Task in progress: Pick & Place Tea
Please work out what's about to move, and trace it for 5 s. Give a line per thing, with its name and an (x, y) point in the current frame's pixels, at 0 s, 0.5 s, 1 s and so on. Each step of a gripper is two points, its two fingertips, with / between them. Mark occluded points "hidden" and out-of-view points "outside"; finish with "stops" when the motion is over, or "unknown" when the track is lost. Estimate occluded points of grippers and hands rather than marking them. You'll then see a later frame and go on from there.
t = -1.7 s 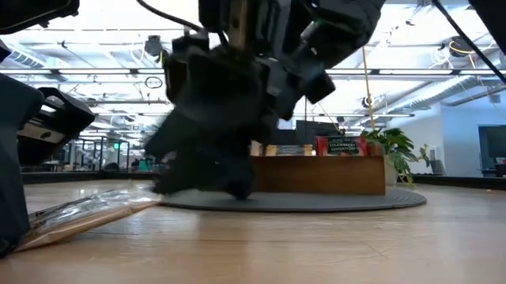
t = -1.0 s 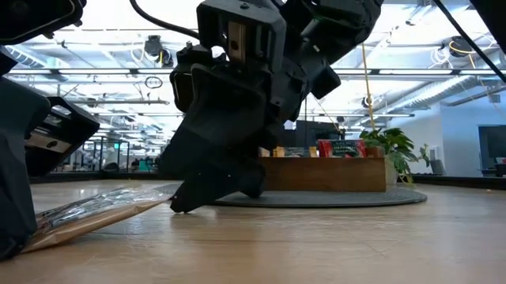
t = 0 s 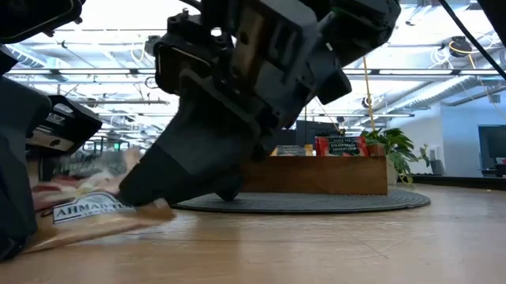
beige tea packet: (91, 201) (92, 162) (94, 123) (113, 65) (239, 89) (244, 106) (243, 121) (242, 137) (241, 152) stops
left gripper: (12, 255)/(31, 236) outside outside outside outside (0, 174)/(9, 169) (0, 176)/(9, 171) (0, 178)/(8, 173) (0, 180)/(8, 175) (17, 166)/(51, 168) (32, 157)/(88, 163)
right gripper: (123, 194)/(129, 200) (123, 160)/(129, 166) (123, 125)/(128, 132) (134, 72)/(138, 78) (245, 95)/(248, 99) (253, 113)/(256, 116) (251, 122)/(255, 125) (250, 131)/(253, 134) (248, 140)/(251, 144) outside outside

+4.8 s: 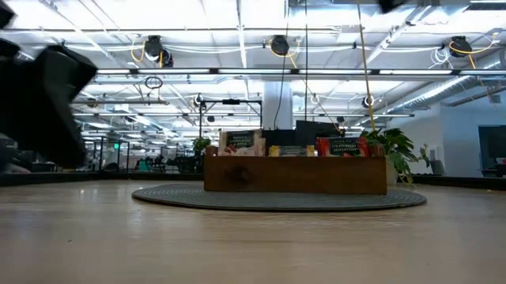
red tea packet: hidden hidden hidden hidden hidden hidden hidden (390, 223) (362, 217) (344, 213) (344, 213)
left gripper: (28, 158)/(77, 164) (40, 155)/(104, 161) (51, 153)/(131, 158) (57, 151)/(147, 155) (87, 121)/(166, 134) (92, 109)/(173, 125) (114, 114)/(180, 129) (142, 82)/(201, 107) (224, 102)/(231, 112) (262, 161)/(251, 155) (247, 210)/(264, 202)
right gripper: outside outside outside outside outside (413, 130)/(399, 104) outside (386, 217)/(381, 207) (357, 203)/(359, 195) (381, 197)/(381, 189) (452, 203)/(443, 192)

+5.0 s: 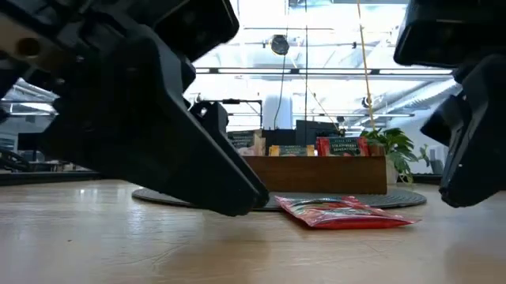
red tea packet: (344, 213) (328, 209) (312, 205) (310, 203) (313, 203) (314, 203) (317, 203) (319, 202) (323, 203) (331, 202) (316, 157)
left gripper: (247, 210)/(264, 202) (251, 214)/(264, 206) (256, 219)/(265, 210) (264, 221)/(271, 211) (269, 221)/(276, 211) (269, 222)/(276, 211) (269, 222)/(277, 212) (271, 223)/(278, 212) (270, 225)/(279, 208) (232, 209)/(264, 176) (168, 191)/(227, 144)
right gripper: (452, 203)/(443, 192) (419, 171)/(430, 174) (385, 139)/(416, 157) (385, 129)/(418, 143) (383, 151)/(398, 172) (359, 169)/(365, 203) (344, 164)/(353, 199) (349, 169)/(354, 196) (349, 184)/(354, 195) (352, 190)/(357, 194) (333, 134)/(339, 138)

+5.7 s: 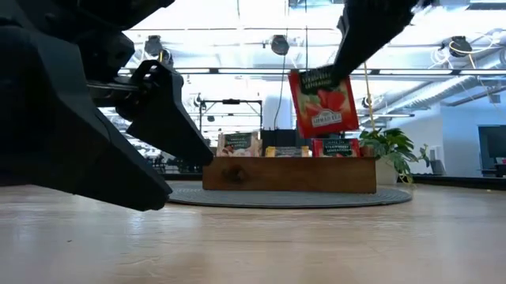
red tea packet: (324, 102) (333, 109) (334, 133) (340, 155) (341, 159) stops
left gripper: (163, 204)/(209, 162) (161, 202)/(202, 167) (152, 210)/(195, 173) (157, 208)/(193, 174) outside outside outside outside (112, 69)/(90, 88) (114, 75)/(89, 93) (115, 81)/(87, 98)
right gripper: (333, 77)/(338, 79) (345, 91)/(349, 92) (342, 114)/(346, 115) (349, 139)/(354, 139) (354, 102)/(359, 103) (358, 49)/(364, 51) (370, 41)/(379, 53) (383, 44)/(396, 67) (397, 47)/(413, 82) (400, 54)/(417, 89) (400, 62)/(417, 94)

